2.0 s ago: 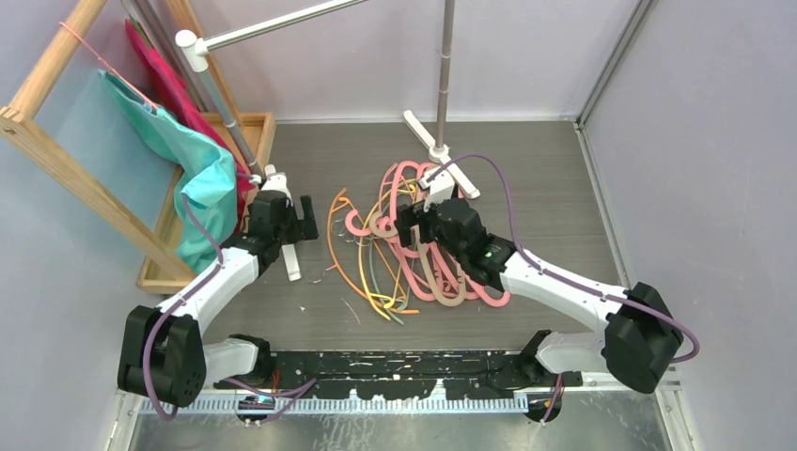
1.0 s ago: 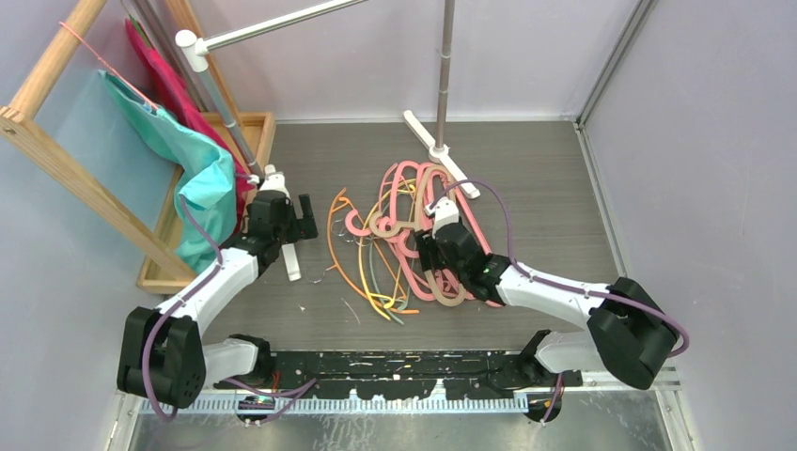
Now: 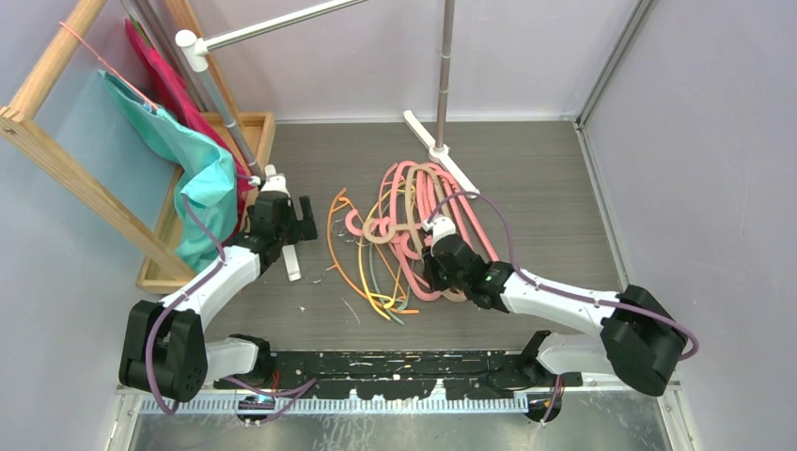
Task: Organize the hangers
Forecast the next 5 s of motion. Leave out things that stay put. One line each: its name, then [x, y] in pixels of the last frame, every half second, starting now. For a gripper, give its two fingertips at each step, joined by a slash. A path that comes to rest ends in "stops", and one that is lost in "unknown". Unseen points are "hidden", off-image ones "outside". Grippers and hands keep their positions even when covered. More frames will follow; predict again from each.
beige plastic hanger: [421, 232] [385, 158] [375, 66] [375, 57] [395, 52] [422, 50] [433, 52] stops
robot's right gripper: [426, 273]/[432, 270] [385, 211]/[391, 208] [366, 122]/[370, 121] [365, 98]/[367, 99] [387, 77]/[388, 81] [425, 72]/[425, 76] [442, 71]/[441, 79] [463, 67]/[472, 82] [484, 96]/[521, 111] [461, 226]/[491, 229] [453, 264]/[481, 262]

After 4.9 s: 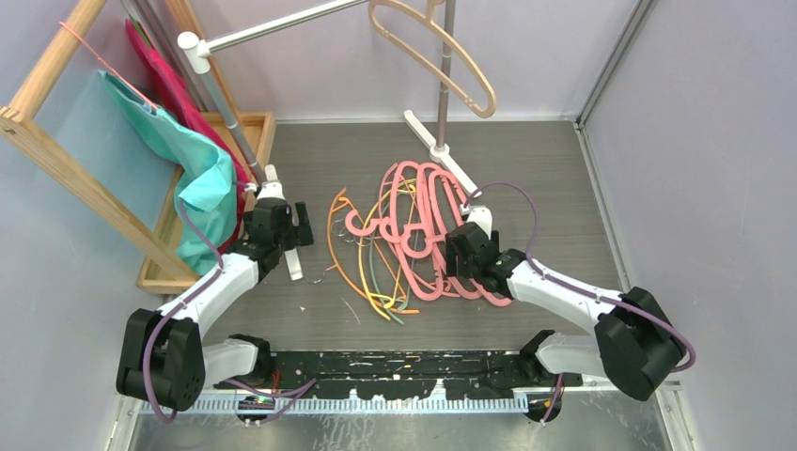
beige plastic hanger: [433, 52] [434, 52] [434, 51] [445, 44] [438, 46] [445, 38] [448, 43] stops
thick pink plastic hanger: [460, 237] [464, 244] [427, 218] [369, 164] [323, 85] [344, 69] [379, 63] [380, 70] [381, 62] [377, 68] [385, 70]
robot's right gripper: [453, 263]/[482, 262] [460, 269]/[469, 268] [434, 251]/[440, 250] [368, 192]/[373, 192] [315, 102]/[318, 103] [335, 87]/[338, 89] [366, 73]/[370, 77] [388, 110]/[406, 118] [446, 155]/[478, 160] [428, 276]/[454, 270] [432, 279]/[447, 276]

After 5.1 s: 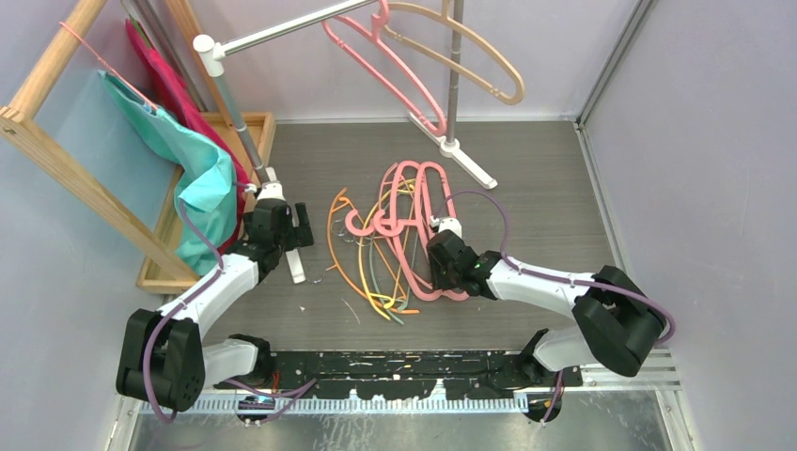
thick pink plastic hanger: [386, 70] [385, 73] [370, 72] [380, 75] [378, 74] stops
thick pink plastic hanger: [431, 229] [433, 226] [432, 233] [432, 238] [432, 235] [421, 229] [389, 209] [351, 143] [329, 85] [334, 67] [352, 65]
thick pink plastic hanger: [403, 229] [392, 230] [390, 239] [387, 243] [387, 243] [387, 243] [379, 244] stops
robot's right gripper: [434, 279]/[444, 277] [430, 271]/[436, 269] [431, 274]/[437, 272] [426, 286]/[438, 283] [432, 287]/[438, 285] [423, 269]/[430, 267] [402, 249]/[408, 247] [375, 202]/[379, 200] [344, 153]/[348, 152] [340, 133]/[344, 133] [352, 119]/[357, 121]

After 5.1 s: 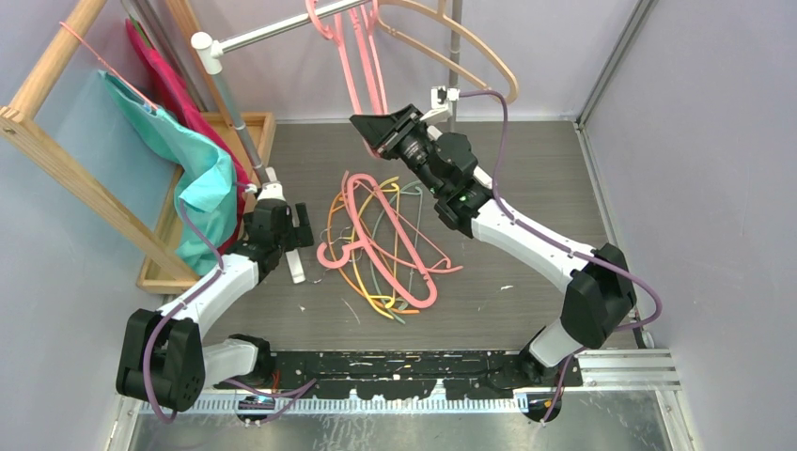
thick pink plastic hanger: [379, 244] [379, 244] [379, 244] [379, 244] [381, 240] [386, 208] [353, 180] [313, 164] [318, 97] [324, 76] [346, 75]
robot's right gripper: [355, 116]/[358, 118] [364, 114]/[378, 122] [379, 185]/[403, 183] [400, 294]/[417, 283] [404, 300]/[409, 296] [408, 274]/[414, 270] [371, 246]/[376, 242] [336, 230]/[340, 227] [331, 168]/[334, 167] [326, 133]/[328, 132] [340, 136]/[343, 137]

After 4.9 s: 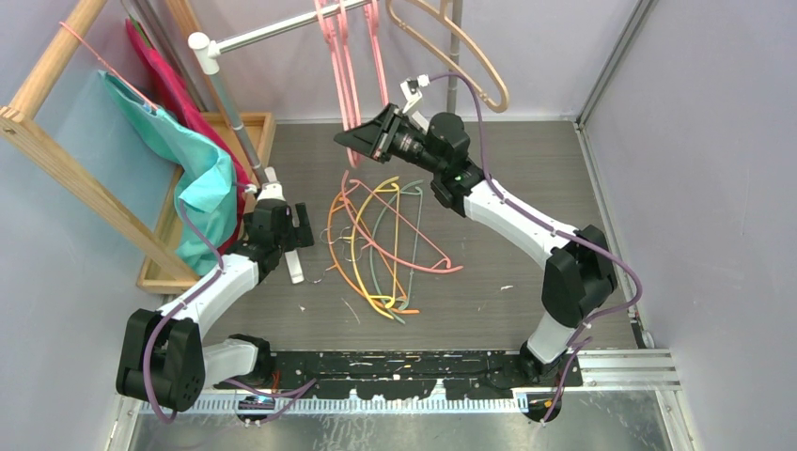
beige plastic hanger: [447, 46] [448, 49] [463, 47] [464, 49] [458, 48] [442, 46] [448, 48] [443, 49] [452, 54] stops
thick pink plastic hanger: [377, 70] [402, 67] [421, 60] [427, 62] [425, 63] [419, 54] [416, 55] [415, 55] [416, 60] [419, 63] [425, 63]
thick pink plastic hanger: [349, 74] [394, 70] [417, 62] [418, 65] [418, 65] [412, 56] [413, 58] [413, 58] [413, 62] [415, 65] [419, 66]
thick pink plastic hanger: [340, 76] [388, 71] [413, 64] [410, 67] [410, 68] [404, 59] [410, 62] [410, 60] [409, 65] stops
robot's right gripper: [337, 136]/[339, 138] [374, 115]/[376, 118] [403, 101]/[405, 104] [417, 93]/[423, 103] [449, 108]/[468, 120] [471, 177]/[498, 183] [406, 267]/[422, 258] [402, 274]/[416, 264] [398, 266]/[413, 254] [400, 265]/[411, 255] [402, 262]/[403, 261]

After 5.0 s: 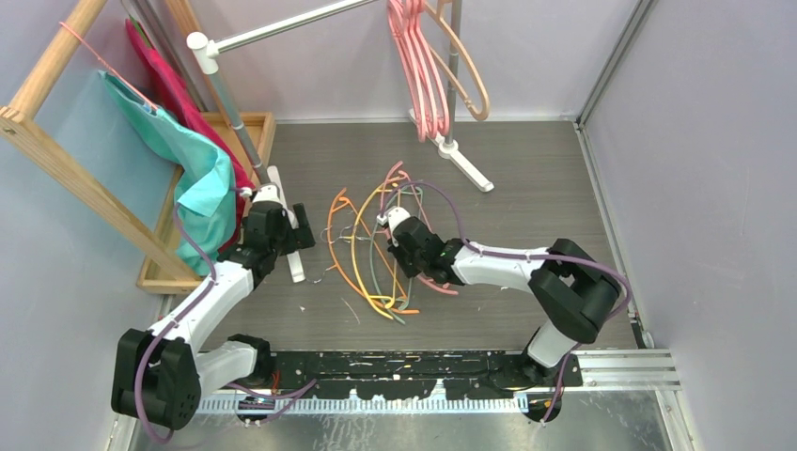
thin pink hanger with metal hook: [406, 232] [368, 176] [308, 121] [279, 106] [264, 92] [261, 92] [260, 97] [271, 107] [268, 105] [270, 111] [263, 124]
robot's right gripper: [403, 262]/[404, 261] [365, 212]/[366, 212] [293, 148]/[294, 148] [270, 141]/[271, 141] [254, 120]/[255, 120] [248, 121]/[250, 121] [254, 137]/[271, 134] [310, 167]/[340, 156] [365, 257]/[386, 244] [358, 289]/[375, 275] [359, 285]/[362, 283]

